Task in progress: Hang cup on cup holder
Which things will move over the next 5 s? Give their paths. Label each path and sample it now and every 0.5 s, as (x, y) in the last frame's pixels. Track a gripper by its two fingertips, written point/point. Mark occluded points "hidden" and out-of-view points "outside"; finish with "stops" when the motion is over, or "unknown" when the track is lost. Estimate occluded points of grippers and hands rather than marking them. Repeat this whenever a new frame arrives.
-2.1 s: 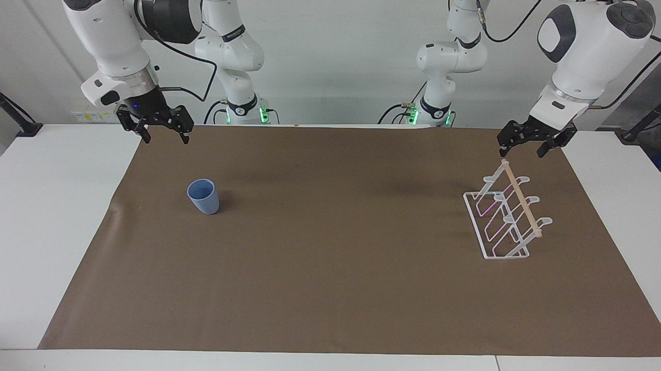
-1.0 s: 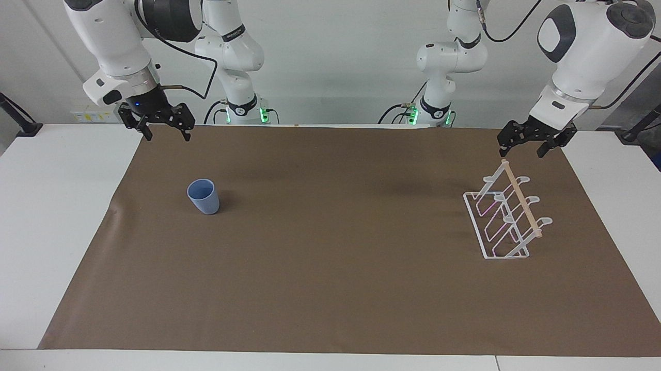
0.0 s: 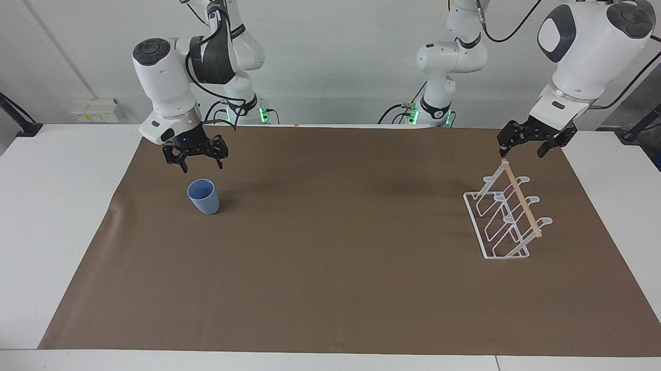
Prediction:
blue plastic cup: (203, 196) (203, 196) (203, 196) (203, 196) (204, 197) (205, 195) (203, 190) (217, 174) (260, 153) (309, 133) (337, 118)
robot's right gripper: (190, 174)/(222, 170) (197, 189)/(226, 187) (200, 192)/(228, 191) (205, 194)/(226, 194) (216, 195)/(217, 195) (216, 193)/(217, 193) (215, 181)/(217, 181) (231, 160)/(233, 160) (276, 143)/(277, 142) (311, 122)/(313, 121) (352, 98)/(353, 97)

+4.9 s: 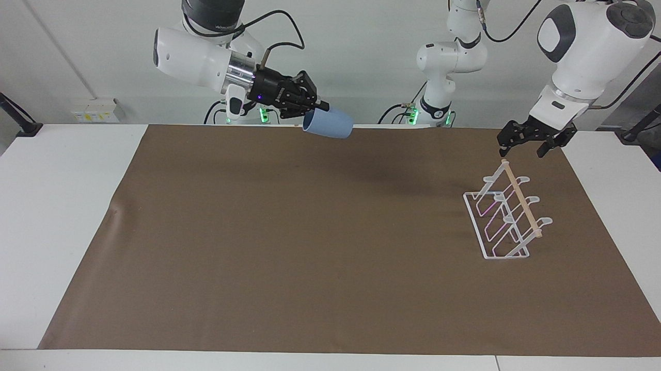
blue plastic cup: (327, 122) (365, 107) (387, 103) (389, 103) (400, 99) (401, 99) (401, 99) (401, 99) (401, 99) (406, 102) (426, 114)
robot's left gripper: (503, 154)/(538, 153) (486, 155)/(505, 145) (491, 150)/(486, 129) (452, 134)/(446, 111) (438, 124)/(432, 101) (424, 117)/(422, 93) (413, 116)/(413, 93) (408, 112)/(409, 91) (408, 112)/(409, 95) (417, 116)/(417, 99) (444, 130)/(441, 113)
robot's right gripper: (341, 103)/(342, 101) (382, 90)/(383, 88) (382, 90)/(383, 89) (391, 87)/(392, 86) (397, 84)/(398, 83) (397, 84)/(398, 83) (397, 84)/(398, 83) (397, 84)/(398, 83) (398, 85)/(398, 84) (395, 88)/(398, 81) (379, 102)/(390, 76)

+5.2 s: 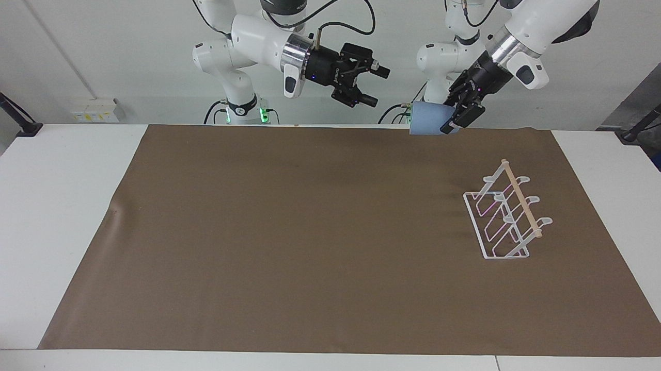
blue plastic cup: (434, 118) (480, 141) (510, 162) (543, 191) (540, 210) (530, 214) (526, 215) (519, 218) (496, 230) stops
robot's left gripper: (457, 137)/(454, 120) (510, 154)/(513, 138) (554, 173)/(563, 158) (549, 200)/(560, 184) (545, 217)/(559, 201) (534, 222)/(548, 206) (528, 223)/(542, 208) (524, 224)/(539, 209) (521, 224)/(539, 204) (521, 218)/(537, 199) (507, 192)/(530, 176)
robot's right gripper: (375, 105)/(389, 77) (354, 123)/(380, 93) (322, 139)/(350, 117) (274, 129)/(305, 111) (188, 122)/(228, 113) (165, 121)/(204, 116) (172, 131)/(210, 129) stops

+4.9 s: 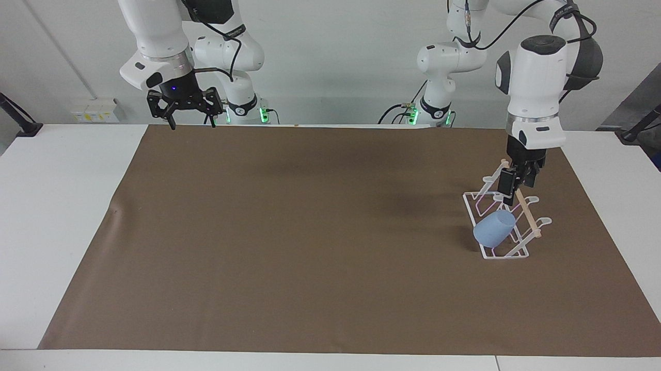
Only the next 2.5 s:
robot's left gripper: (511, 205)/(530, 187) (494, 169)/(522, 157) (502, 151)/(537, 148) (484, 146)/(518, 147) (497, 141)/(533, 142) (496, 145)/(532, 147)

